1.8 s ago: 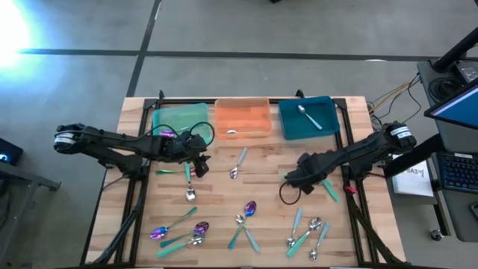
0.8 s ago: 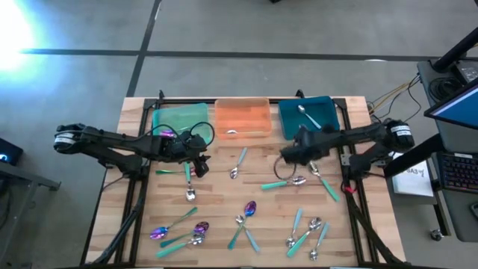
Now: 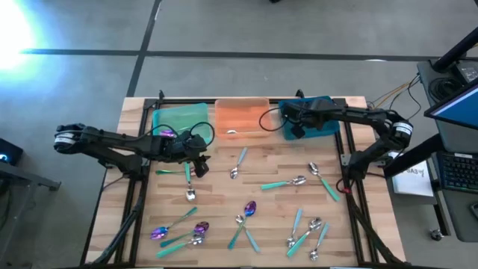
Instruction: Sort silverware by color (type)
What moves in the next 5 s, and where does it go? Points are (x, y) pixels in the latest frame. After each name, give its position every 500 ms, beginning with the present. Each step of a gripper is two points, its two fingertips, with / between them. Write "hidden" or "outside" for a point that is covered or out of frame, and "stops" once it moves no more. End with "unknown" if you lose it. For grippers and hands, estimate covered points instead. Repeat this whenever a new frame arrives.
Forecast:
silver spoon with mint handle: (284, 183) (284, 183) hidden hidden hidden (279, 173) (260, 163) (246, 155) (245, 154) (236, 134) (232, 115)
robot's left gripper: (207, 151)/(210, 156) (207, 151)/(210, 156) (207, 151)/(210, 157) (208, 155)/(210, 160) (207, 155)/(209, 161) (214, 156)/(216, 162) (224, 151)/(225, 157) (237, 150)/(238, 157) (240, 149)/(241, 151) (240, 130)/(241, 132) (232, 106)/(232, 107)
robot's right gripper: (309, 116)/(310, 116) (304, 123)/(308, 119) (288, 166)/(289, 162) (282, 187)/(282, 183) (280, 186)/(280, 183) (279, 180)/(279, 179) (247, 156)/(247, 155) (240, 151)/(240, 150) (240, 151)/(240, 150) (245, 149)/(247, 142) (282, 153)/(287, 146)

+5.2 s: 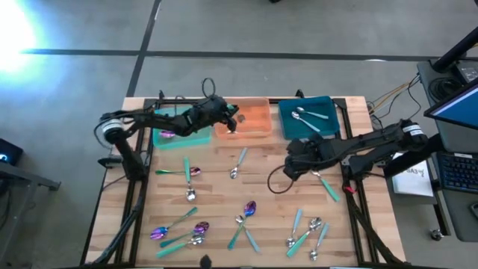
silver spoon with mint handle: (232, 111) (235, 121) (244, 123) stops
iridescent spoon with green handle: (178, 172) (178, 172) (178, 172) (178, 172) (180, 171) (182, 169) (183, 168) (185, 167) (185, 168) (184, 164) (184, 151)
robot's left gripper: (238, 106)/(239, 107) (244, 105)/(246, 108) (226, 123)/(227, 127) (190, 159)/(192, 163) (176, 166)/(178, 170) (180, 167)/(182, 171) (181, 165)/(183, 168) (184, 164)/(186, 168) (183, 166)/(185, 168) (183, 158)/(184, 158) (190, 149)/(190, 149)

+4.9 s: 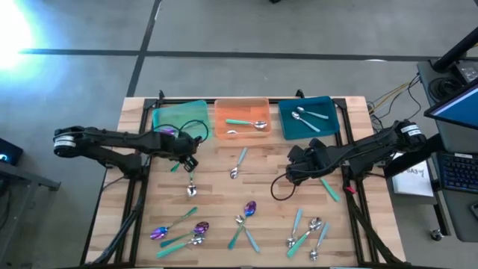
iridescent spoon with green handle: (185, 155) (181, 132) (179, 120) (181, 127) stops
robot's left gripper: (188, 154)/(188, 154) (184, 118)/(184, 118) (174, 113)/(175, 114) (183, 119)/(187, 122) (206, 149)/(209, 153) (207, 169)/(210, 174) (207, 172)/(208, 176) (204, 175)/(205, 180) (201, 174)/(203, 179) stops
robot's right gripper: (296, 162)/(298, 158) (295, 161)/(298, 158) (295, 161)/(298, 158) (291, 162)/(293, 159) (267, 166)/(268, 162) (253, 169)/(252, 162) (244, 165)/(243, 159) (242, 167)/(240, 161) (238, 170)/(235, 164) (239, 171)/(237, 168) (244, 170)/(244, 170)

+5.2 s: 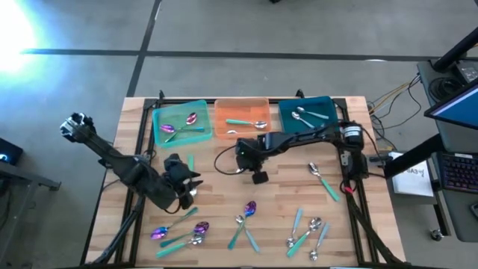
small silver spoon with blue handle: (246, 159) hidden hidden hidden (300, 115) stops
silver spoon with mint handle: (191, 176) (191, 176) (191, 176) (191, 176) (191, 176) hidden (191, 176) (189, 176) (192, 174) (205, 158) (226, 117)
robot's left gripper: (201, 176)/(203, 181) (207, 176)/(209, 181) (210, 170)/(212, 174) (210, 168)/(213, 173) (208, 171)/(211, 175) (194, 168)/(197, 171) (187, 171)/(191, 173) (187, 174)/(192, 176) (191, 175)/(192, 175) (207, 157)/(207, 158) (227, 116)/(228, 117)
robot's right gripper: (246, 167)/(246, 167) (261, 150)/(261, 150) (285, 126)/(285, 126) (299, 113)/(299, 113) (298, 115)/(301, 112) (290, 125)/(293, 121) (283, 139)/(286, 134) (282, 142)/(285, 137) stops

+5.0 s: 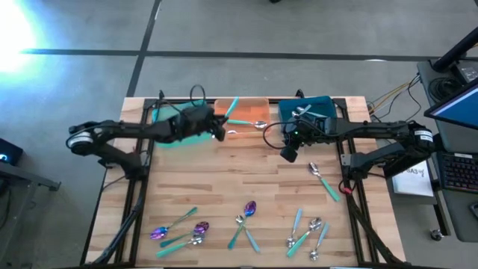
silver spoon with mint handle: (226, 117) (230, 109) (236, 111) (242, 113) stops
iridescent spoon with green handle: (173, 224) (173, 224) (173, 224) (173, 224) (173, 224) (173, 224) (173, 224) (174, 224) (175, 223) (176, 221) (186, 169)
robot's left gripper: (227, 116)/(228, 117) (232, 107)/(233, 108) (232, 105)/(234, 107) (242, 126)/(243, 131) (241, 174)/(239, 178) (200, 207)/(203, 212) (178, 218)/(182, 223) (176, 219)/(180, 224) (176, 221)/(179, 225) (181, 215)/(181, 215) (189, 167)/(189, 167)

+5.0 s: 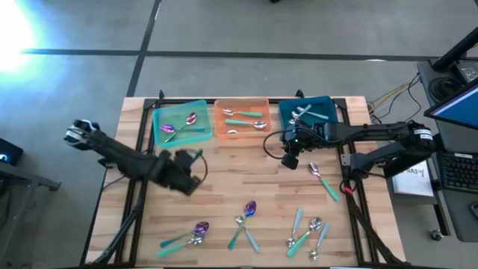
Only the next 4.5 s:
iridescent spoon with green handle: (186, 169) (176, 125) (175, 120) (175, 128) stops
robot's left gripper: (189, 167)/(189, 167) (177, 122)/(177, 122) (175, 112)/(177, 114) (182, 116)/(186, 120) (205, 145)/(208, 150) (207, 169)/(210, 174) (211, 180)/(214, 185) (223, 189)/(224, 194) stops
robot's right gripper: (281, 147)/(282, 145) (281, 147)/(282, 144) (281, 147)/(282, 144) (282, 147)/(283, 144) (284, 149)/(285, 146) (288, 166)/(289, 163) (301, 208)/(300, 205) (301, 224)/(299, 221) (297, 225)/(295, 222) (295, 223)/(294, 221)

